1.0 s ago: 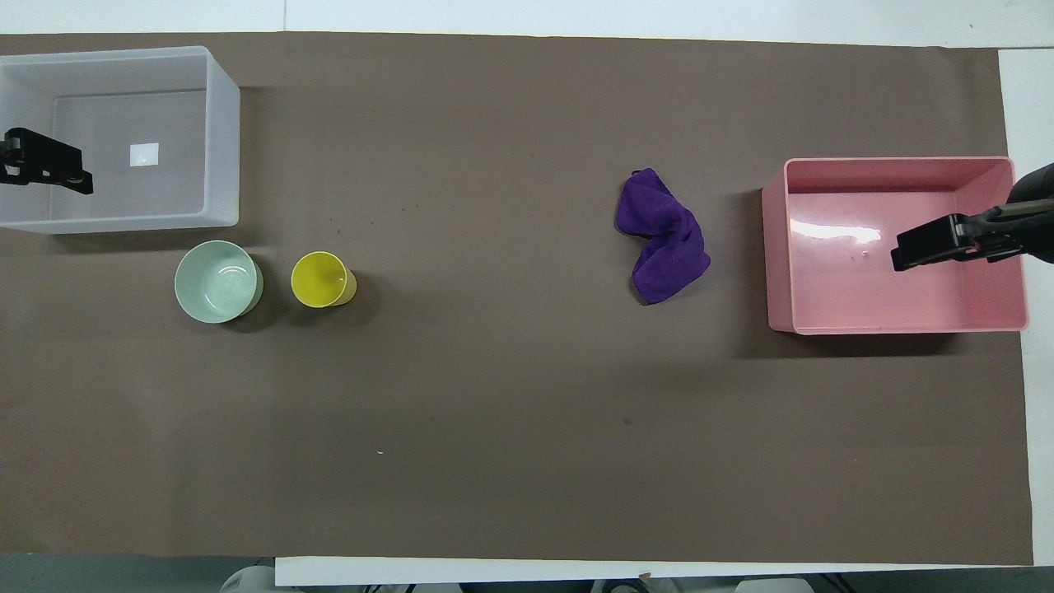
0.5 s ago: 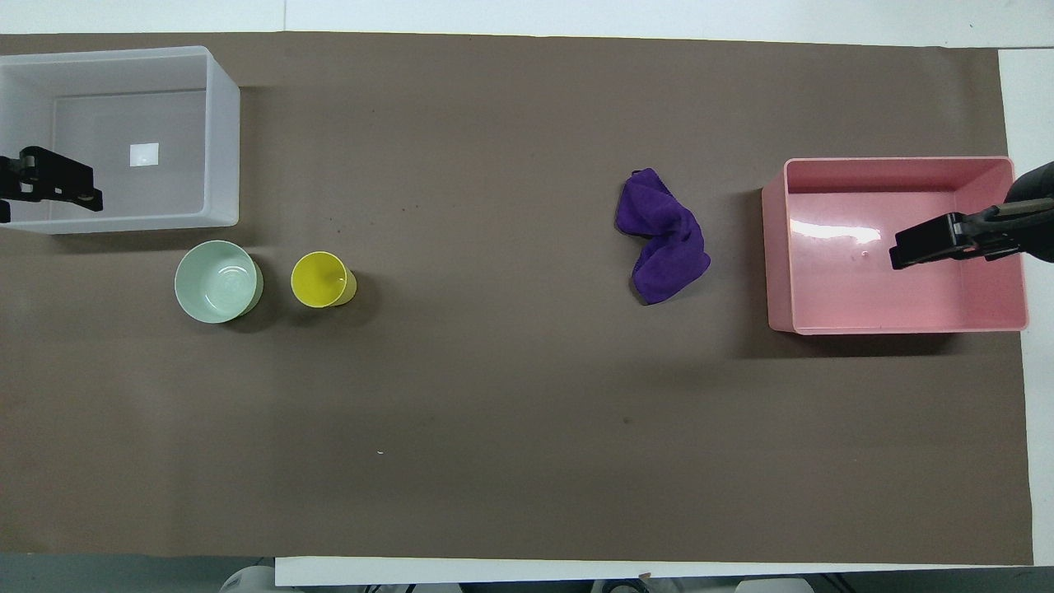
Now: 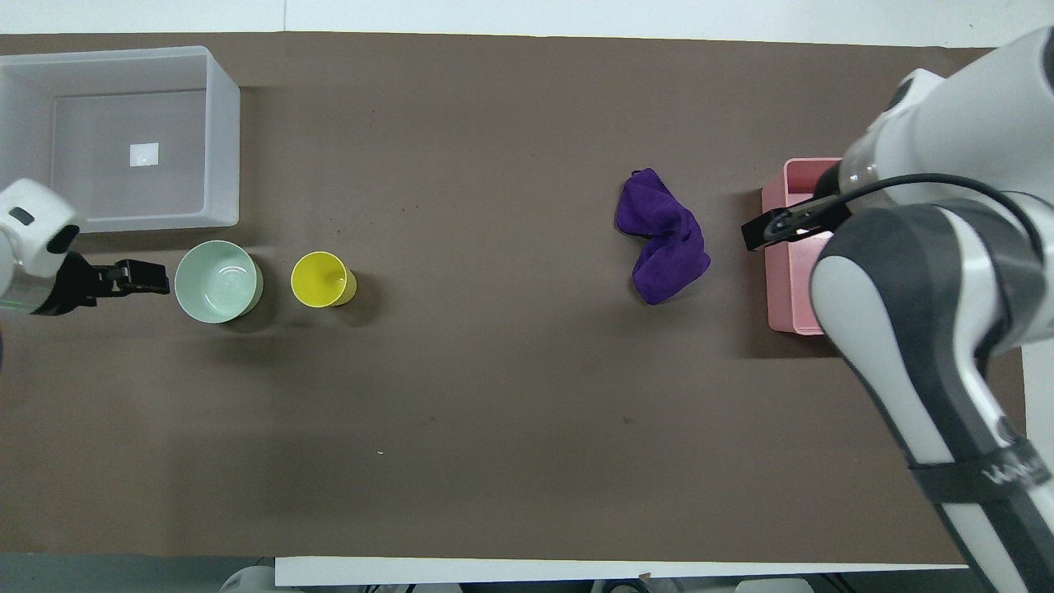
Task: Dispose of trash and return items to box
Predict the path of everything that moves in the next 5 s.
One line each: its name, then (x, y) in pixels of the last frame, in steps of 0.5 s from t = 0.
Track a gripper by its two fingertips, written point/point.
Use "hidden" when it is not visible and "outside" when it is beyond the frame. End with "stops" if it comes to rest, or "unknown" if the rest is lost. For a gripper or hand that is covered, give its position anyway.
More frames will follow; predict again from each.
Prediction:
mint green bowl: (217, 282) (218, 287) (222, 305) (161, 256) (142, 144) (170, 140) stops
yellow cup: (323, 280) (323, 280) (323, 280) (323, 280) (323, 280) (323, 280) (323, 280) (323, 280) (323, 281) (323, 284) (288, 232)
purple cloth: (662, 237) (662, 237) (662, 237) (661, 234) (694, 219) (826, 210) (874, 243) (837, 265) (828, 267) stops
robot's left gripper: (165, 288)/(97, 300) (213, 308)/(171, 317) (193, 310)/(189, 311) (130, 277)/(125, 278) (110, 157)/(105, 159) (144, 154)/(137, 157) (111, 110)/(68, 127) (219, 196)/(150, 216) (312, 271)/(253, 284) (307, 289)/(281, 295) (280, 255)/(278, 256)
robot's right gripper: (822, 222)/(751, 241) (710, 214)/(654, 235) (683, 233)/(643, 249) (666, 240)/(664, 241) (701, 223)/(698, 224) (832, 211)/(829, 211) (881, 247)/(878, 247) (850, 269)/(838, 269) (882, 248)/(825, 254) (899, 229)/(830, 242) (960, 241)/(877, 258)

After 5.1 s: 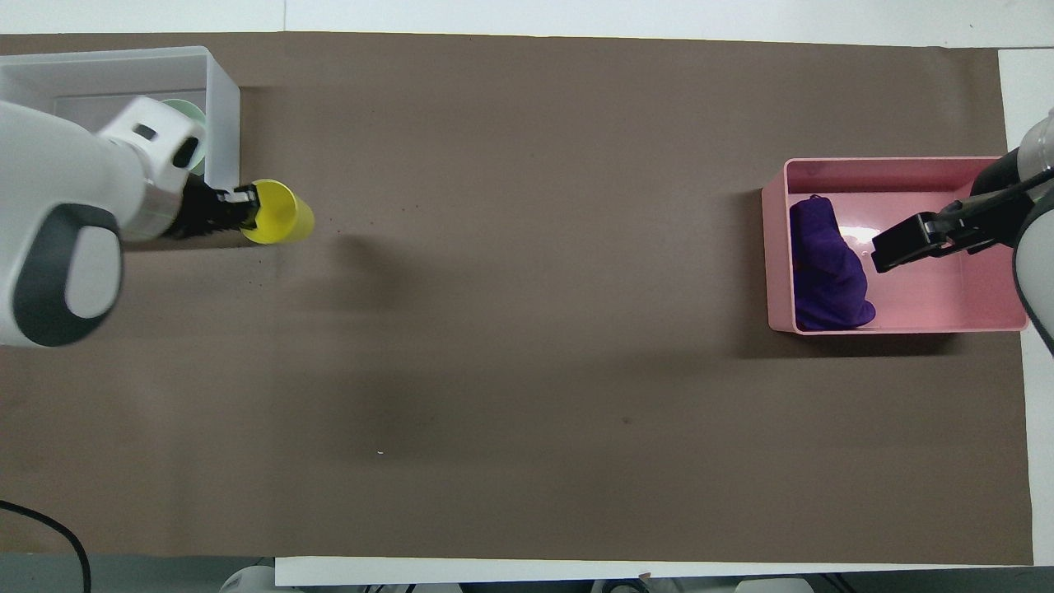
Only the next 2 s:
yellow cup: (275, 212) (115, 130) (148, 136) (156, 141) (155, 143)
robot's left gripper: (245, 220)/(243, 221) (84, 146)/(82, 148) (125, 151)/(122, 153) (123, 132)/(78, 156) (80, 191)/outside

